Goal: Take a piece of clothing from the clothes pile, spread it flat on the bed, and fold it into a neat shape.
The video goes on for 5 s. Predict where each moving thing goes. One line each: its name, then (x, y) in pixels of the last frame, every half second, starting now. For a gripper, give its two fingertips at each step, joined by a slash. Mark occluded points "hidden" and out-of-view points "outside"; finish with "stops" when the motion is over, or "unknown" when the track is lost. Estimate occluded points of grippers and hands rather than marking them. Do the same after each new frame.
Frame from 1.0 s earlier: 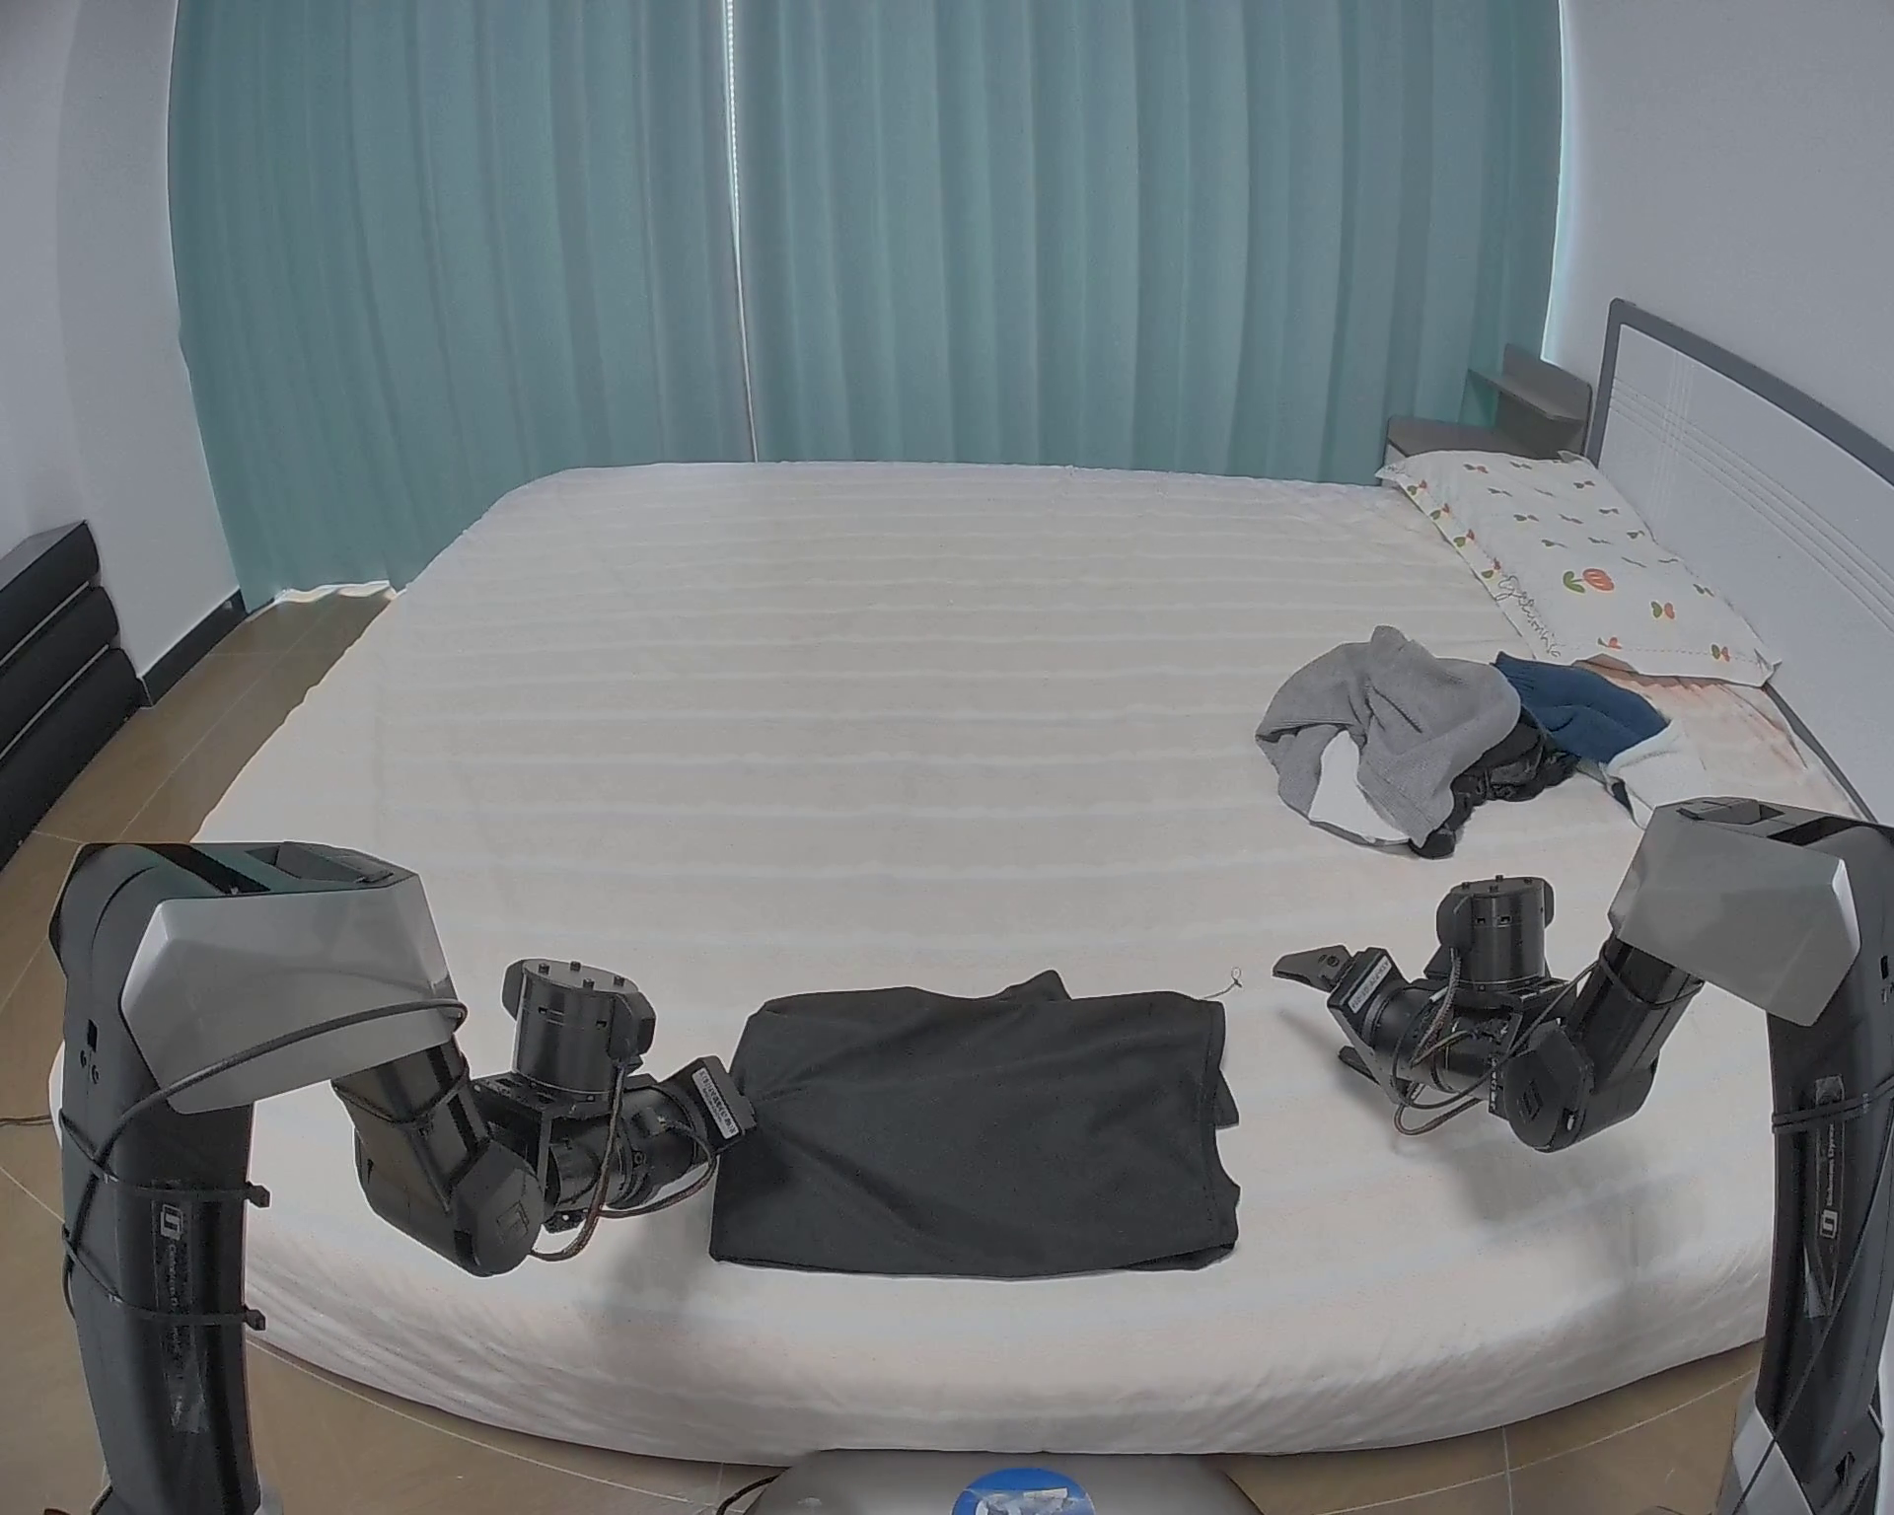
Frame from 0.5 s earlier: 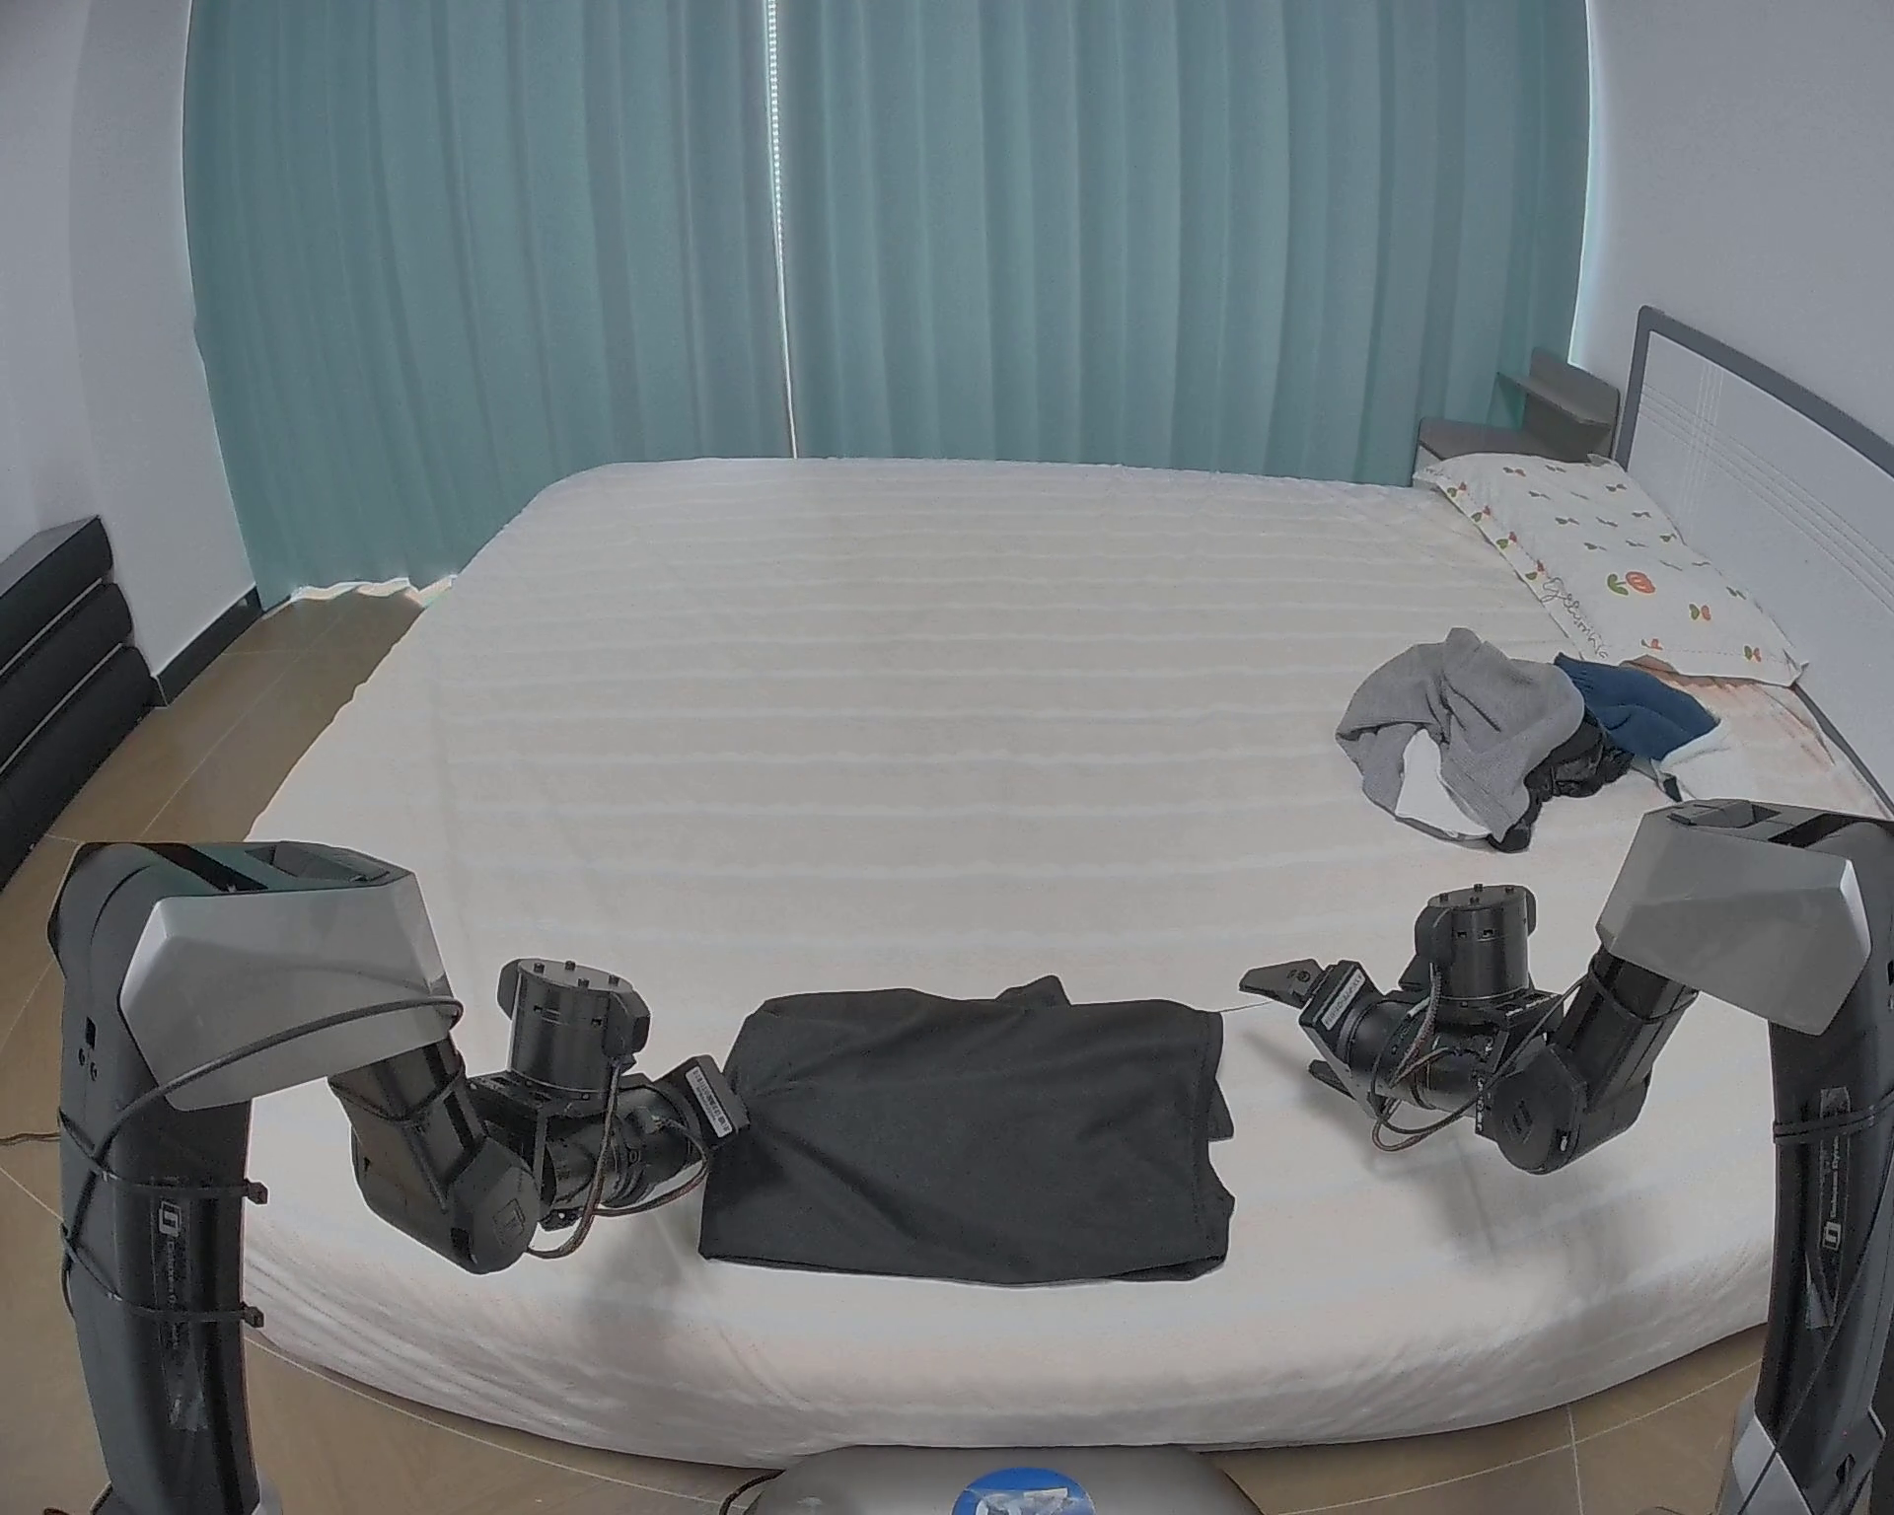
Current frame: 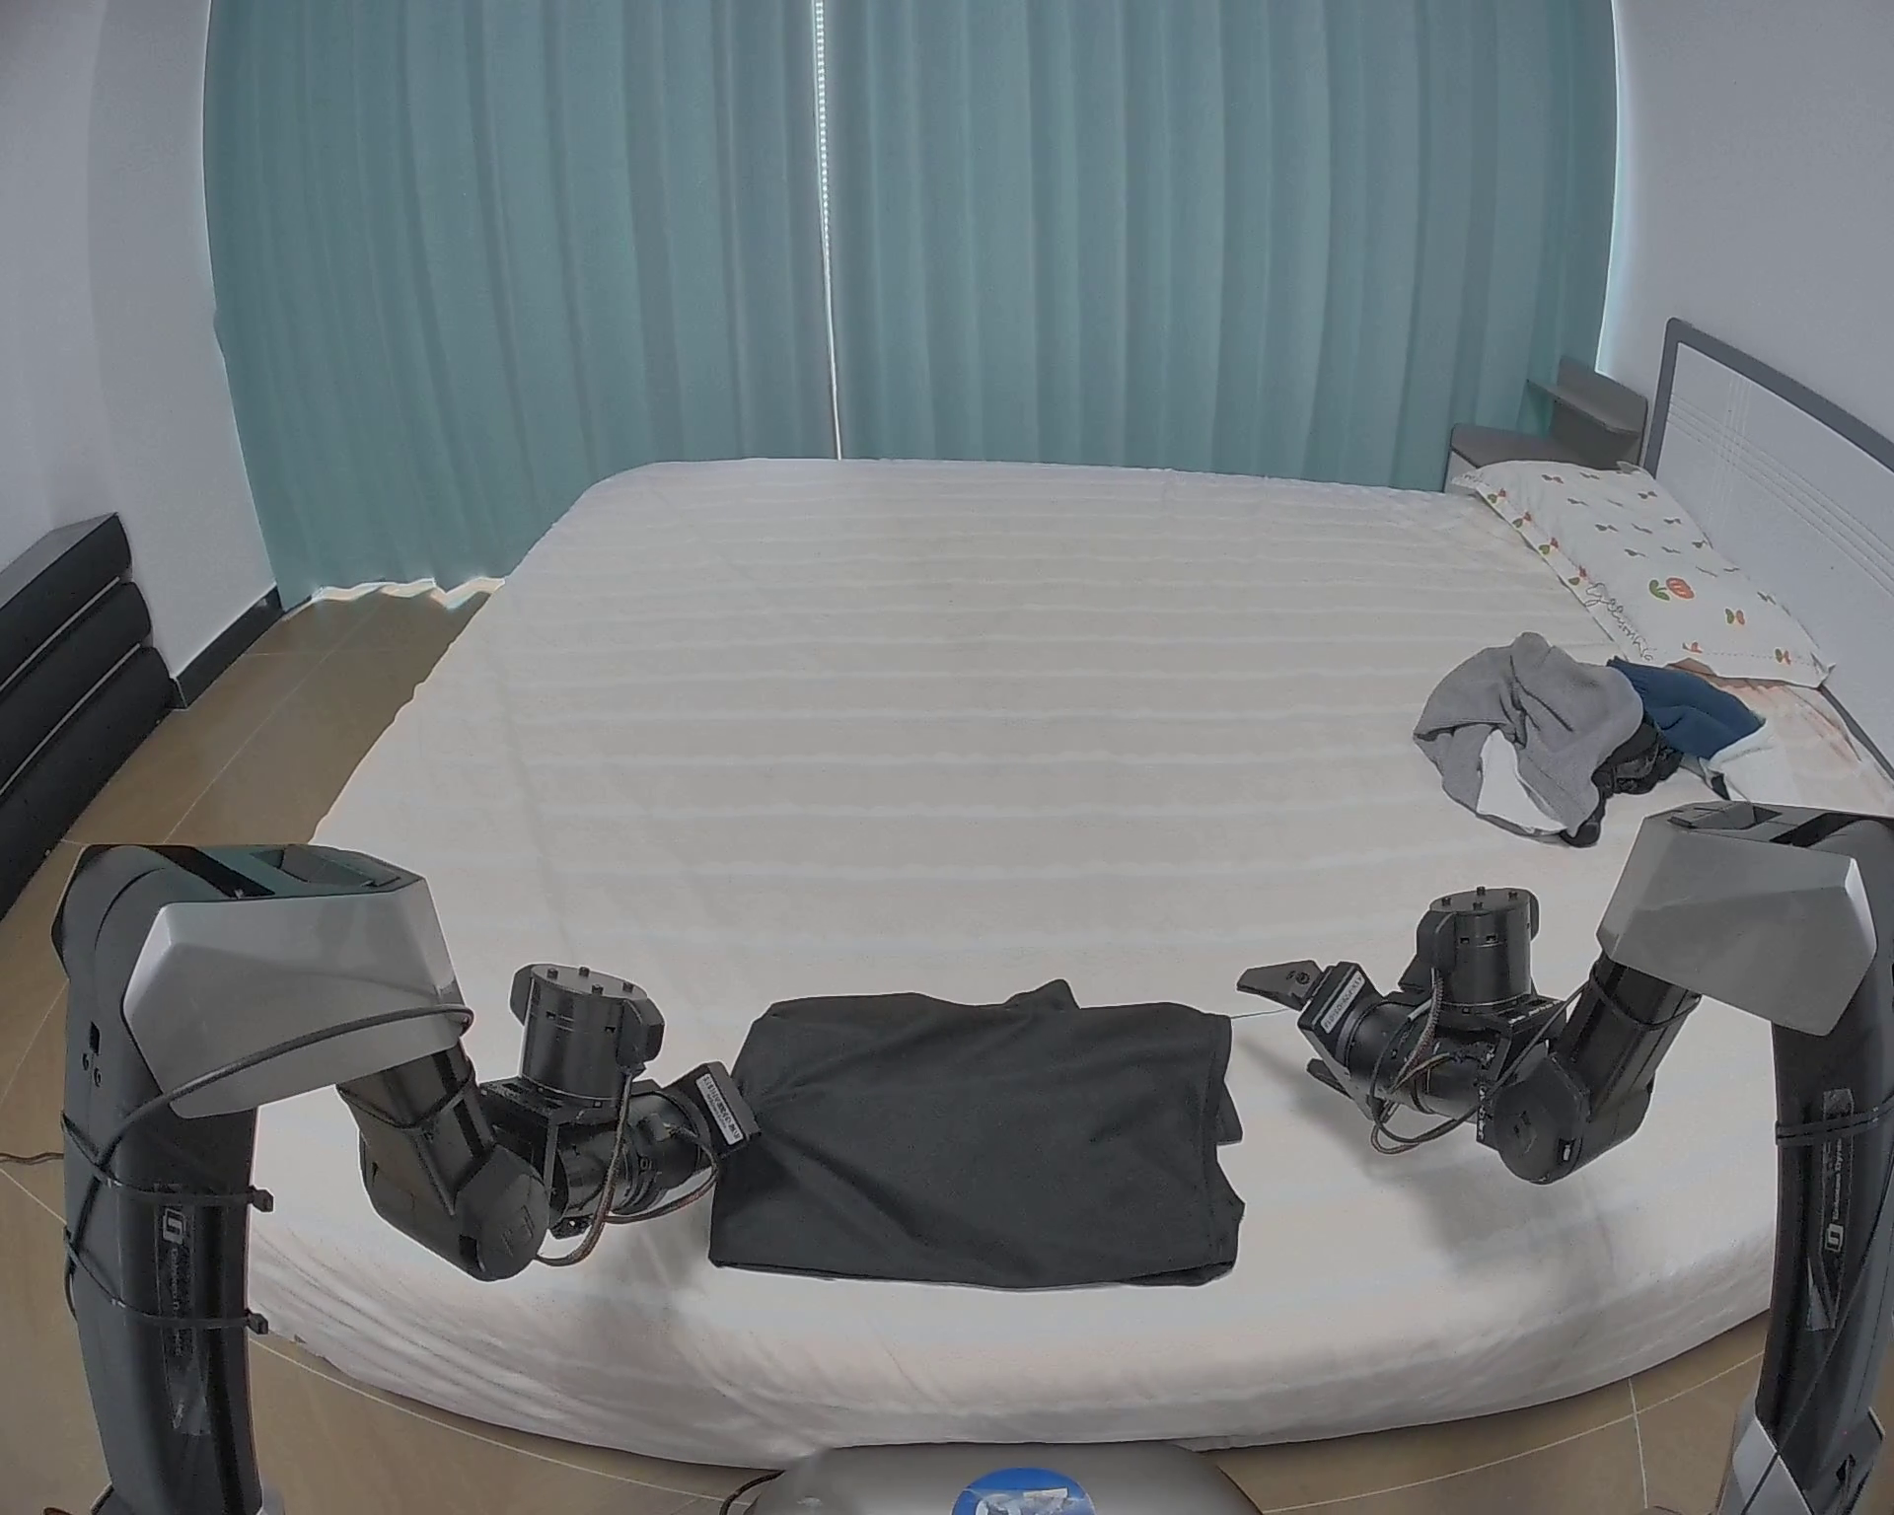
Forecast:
robot's left gripper: (733, 1117)/(740, 1114) (744, 1134)/(751, 1130) (759, 1145)/(766, 1140) (696, 1167)/(804, 1104) (556, 1002)/(661, 918) (333, 883)/(459, 804) (85, 959)/(204, 896) outside outside outside/(68, 1211) (58, 1237)/(179, 1295)
robot's right gripper: (1249, 968)/(1313, 1051) (1249, 967)/(1313, 1051) (1250, 967)/(1314, 1051) (1255, 957)/(1321, 1040) (1302, 888)/(1393, 955) (1485, 823)/(1600, 861) (1763, 955)/(1864, 955) outside outside (1826, 1226)/outside (1807, 1245)/outside

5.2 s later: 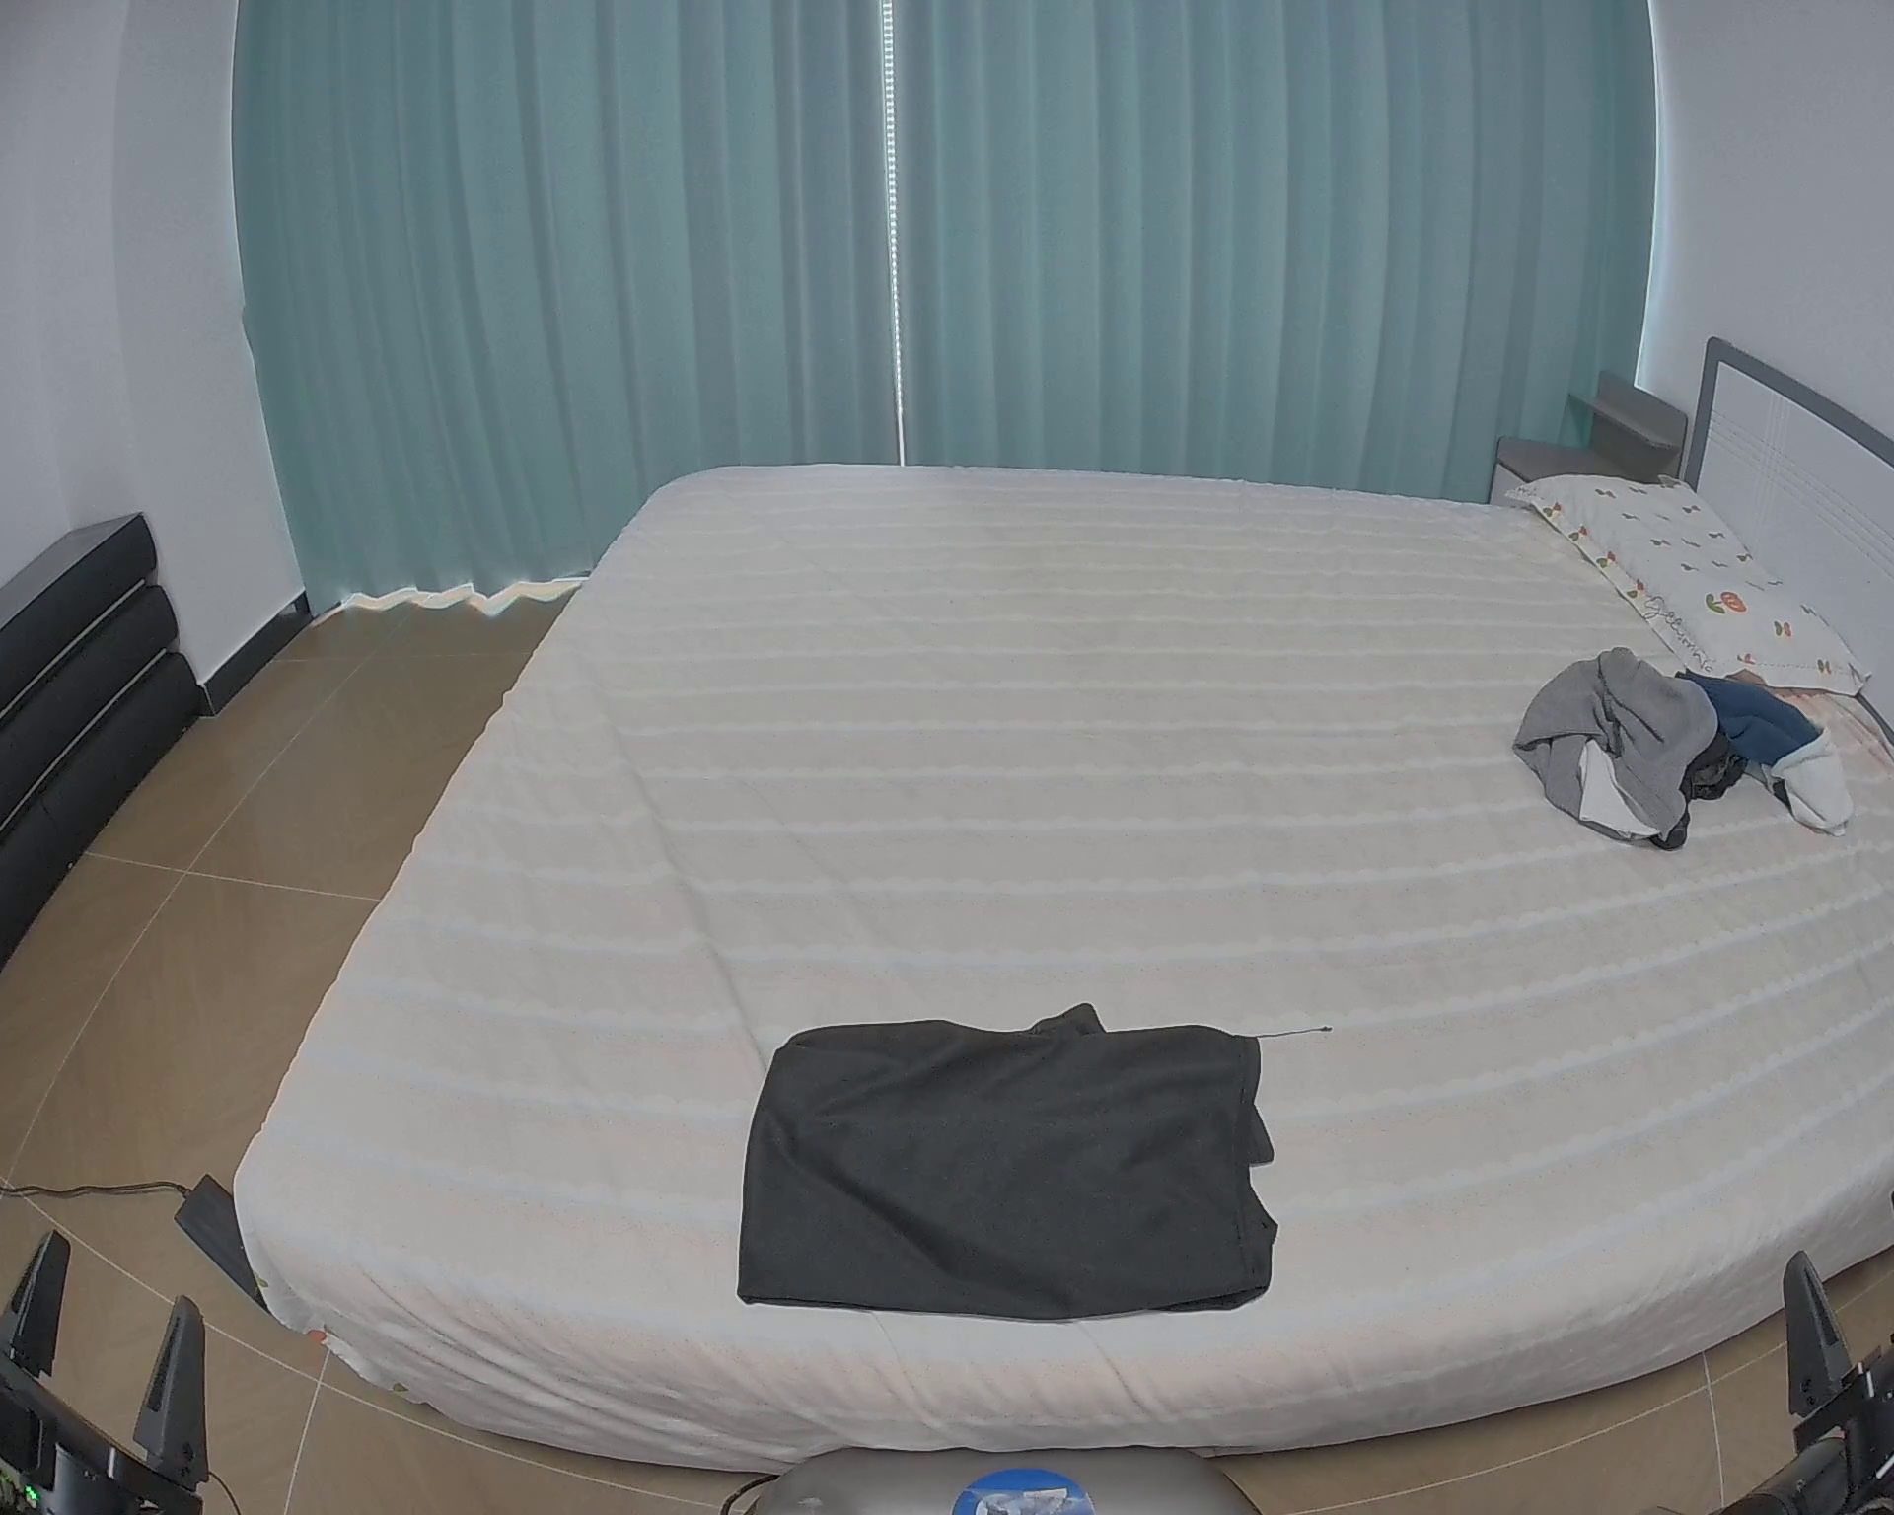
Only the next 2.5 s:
robot's left gripper: (67, 1240)/(190, 1304) (49, 1233)/(176, 1293) (36, 1237)/(153, 1275) (105, 1254)/(243, 1352) (92, 1261)/(226, 1335) (94, 1262)/(228, 1336)
robot's right gripper: (1810, 1241)/outside (1775, 1277)/(1876, 1215) stops

